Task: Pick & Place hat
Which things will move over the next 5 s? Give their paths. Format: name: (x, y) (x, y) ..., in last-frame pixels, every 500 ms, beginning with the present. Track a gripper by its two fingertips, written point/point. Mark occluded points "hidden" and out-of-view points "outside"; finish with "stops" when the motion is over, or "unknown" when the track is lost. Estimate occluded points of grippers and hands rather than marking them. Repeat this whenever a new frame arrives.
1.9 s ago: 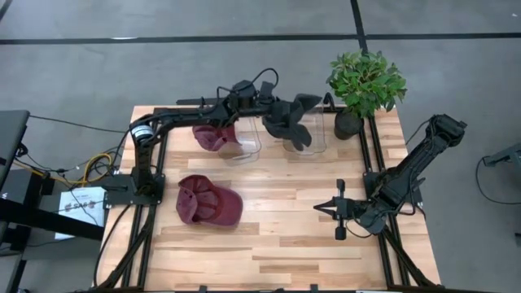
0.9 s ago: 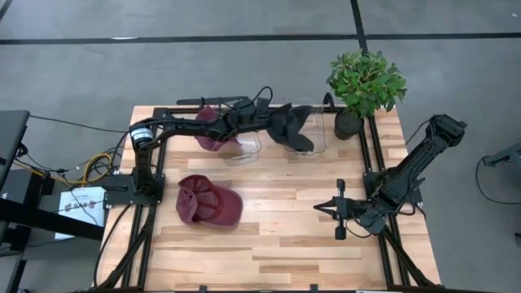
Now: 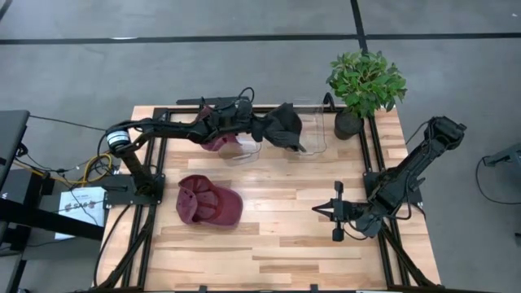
robot's left gripper: (272, 120)/(272, 120) (272, 120)/(272, 121) (273, 123)/(275, 128) (271, 120)/(275, 129) (270, 115)/(274, 125) (260, 122)/(263, 132) (253, 152)/(253, 164) (243, 185)/(242, 198) (228, 203)/(226, 216) (223, 214)/(220, 227) (221, 215)/(218, 227)

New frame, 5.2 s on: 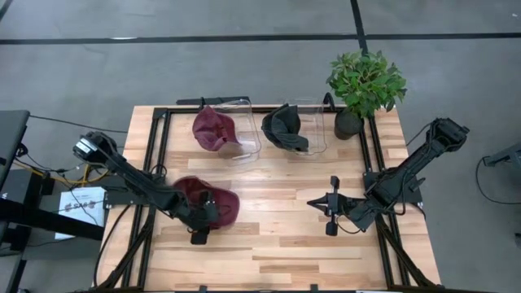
maroon cap: (204, 203) (204, 199) (205, 199) (206, 199) (215, 196) (224, 194) (227, 192) (229, 194) stops
robot's left gripper: (221, 216)/(219, 228) (221, 215)/(219, 227) (222, 215)/(220, 226) (222, 219)/(221, 220) (227, 216)/(227, 217) (235, 216)/(235, 216) (238, 214)/(237, 214) (238, 217)/(238, 217) (238, 218)/(238, 218) stops
robot's right gripper: (307, 203)/(307, 203) (307, 203)/(307, 203) (307, 203)/(307, 203) (307, 203)/(307, 203) (305, 204)/(305, 204) (298, 208)/(298, 208) (283, 213)/(283, 212) (270, 202)/(271, 193) (254, 206)/(255, 196) stops

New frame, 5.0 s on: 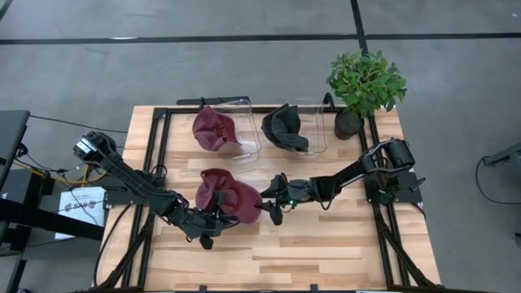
maroon cap: (228, 198) (228, 198) (227, 196) (227, 195) (232, 188) (246, 174) (282, 181) (315, 244) (300, 186) (271, 183) (269, 163)
robot's right gripper: (255, 205)/(257, 197) (255, 208)/(256, 200) (255, 202)/(255, 202) (256, 195)/(256, 195) (258, 193)/(258, 193) (278, 183)/(278, 183) (317, 192)/(317, 192) (332, 247)/(332, 247) (310, 160)/(310, 160) (304, 169)/(304, 169) (298, 165)/(298, 165)

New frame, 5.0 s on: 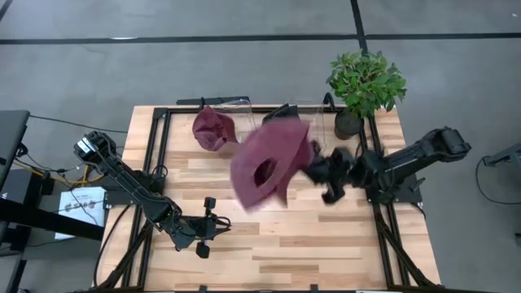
maroon cap: (269, 163) (240, 182) (229, 197) (232, 199) (233, 197) (233, 195) (232, 192) (231, 188) stops
robot's left gripper: (231, 226)/(231, 229) (232, 226)/(231, 228) (224, 227)/(224, 230) (201, 201)/(200, 205) (190, 213)/(189, 217) (216, 215)/(215, 219) (232, 183)/(232, 186) (231, 185)/(231, 188) (220, 188)/(219, 191) (214, 184)/(214, 187) (214, 182)/(214, 184)
robot's right gripper: (298, 165)/(298, 165) (260, 178)/(259, 178) (260, 181)/(260, 181) (263, 189)/(263, 189) (259, 181)/(259, 181) (259, 182)/(259, 182) (259, 187)/(259, 187) (257, 186)/(257, 186) (256, 182)/(256, 182) stops

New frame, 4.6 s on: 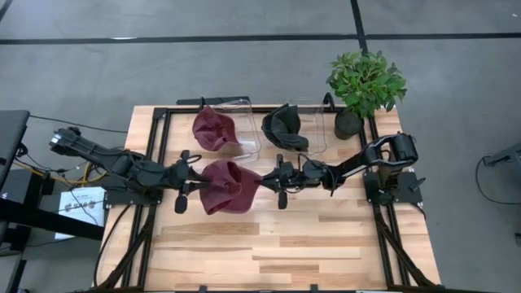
maroon cap: (229, 187) (229, 189) (229, 191) (234, 187) (249, 185) (283, 193) (282, 190) (280, 198) (279, 201) stops
robot's left gripper: (212, 181)/(212, 184) (218, 183)/(218, 186) (228, 172)/(228, 175) (221, 177)/(221, 179) (213, 182)/(213, 185) (218, 187)/(218, 190) (232, 184)/(232, 189) (233, 190)/(232, 194) (243, 191)/(242, 192) (245, 197)/(245, 197) (248, 197)/(248, 198)
robot's right gripper: (256, 181)/(256, 181) (259, 181)/(259, 181) (257, 186)/(257, 186) (259, 180)/(259, 180) (277, 179)/(277, 179) (313, 187)/(313, 187) (308, 192)/(308, 192) (307, 198)/(307, 198) stops

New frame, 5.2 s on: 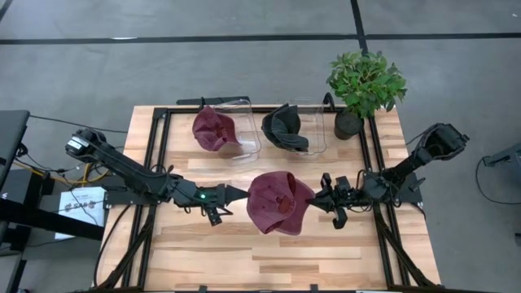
maroon cap: (280, 203) (280, 204) (280, 205) (279, 205) (277, 205) (274, 204) (246, 200) (243, 171) (229, 137) (228, 123) (229, 114)
robot's left gripper: (250, 196)/(249, 196) (251, 194)/(250, 194) (252, 195)/(251, 196) (253, 194)/(252, 194) (253, 194)/(252, 194) (253, 192)/(252, 192) (252, 190)/(252, 190) (240, 166)/(240, 167) (214, 122)/(215, 123) (220, 103)/(221, 104) (223, 89)/(224, 90)

